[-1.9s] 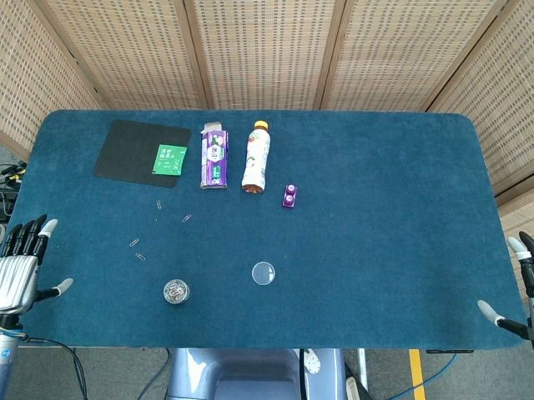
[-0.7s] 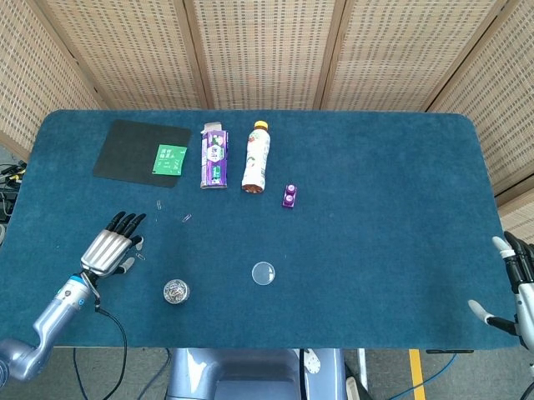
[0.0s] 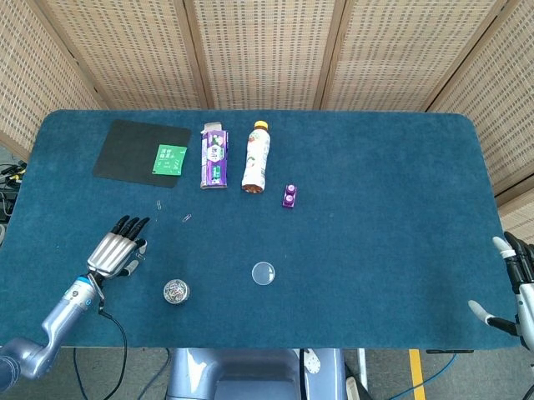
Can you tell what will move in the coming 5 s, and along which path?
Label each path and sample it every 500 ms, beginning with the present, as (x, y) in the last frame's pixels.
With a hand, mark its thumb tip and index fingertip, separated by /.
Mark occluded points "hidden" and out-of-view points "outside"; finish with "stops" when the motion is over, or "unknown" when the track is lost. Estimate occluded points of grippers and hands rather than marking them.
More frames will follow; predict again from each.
silver paper clip: (140, 257) (140, 257) (141, 258) (141, 258) (143, 253) (162, 268) (168, 284) (173, 291) stops
left robot hand: (138, 261)/(142, 253) (139, 260)/(142, 254) (139, 259)/(139, 257) (139, 259)/(139, 257) (141, 254)/(141, 251) (160, 269)/(161, 267) (165, 286)/(167, 283) (167, 291)/(178, 277) (153, 276)/(169, 255) (119, 250)/(134, 238) (112, 241)/(128, 232)

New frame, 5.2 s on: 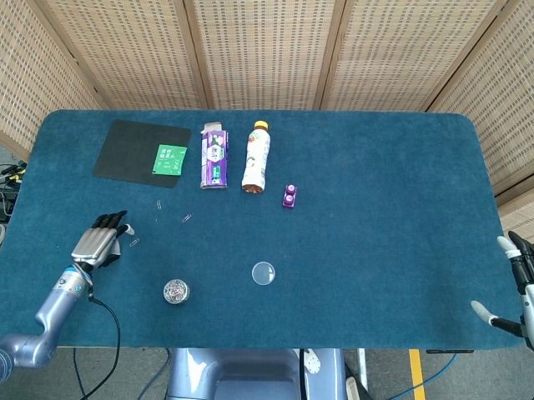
left robot hand: (117, 241)/(133, 233) (124, 245)/(139, 238) (126, 248)/(142, 242) (120, 244)/(135, 239) (120, 245)/(135, 241) (122, 249)/(135, 244) (124, 251)/(129, 236) (129, 250)/(131, 239) (132, 249)/(133, 243) stops

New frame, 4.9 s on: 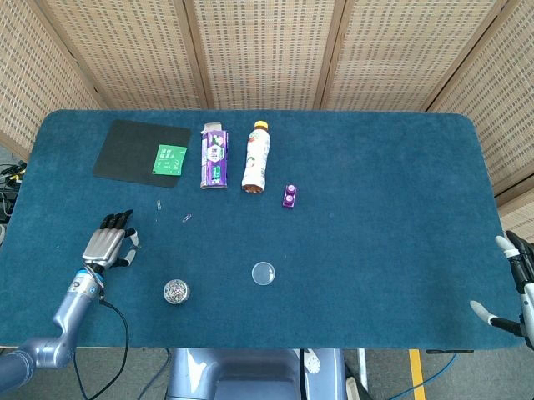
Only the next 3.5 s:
silver paper clip: (135, 247) (135, 248) (134, 249) (148, 261) (166, 286) (172, 290) stops
left robot hand: (134, 250)/(137, 245) (133, 250)/(134, 248) (134, 251)/(134, 248) (148, 262)/(149, 260) (164, 287)/(166, 284) (168, 295)/(176, 278) (152, 293)/(164, 246) (128, 277)/(129, 218)

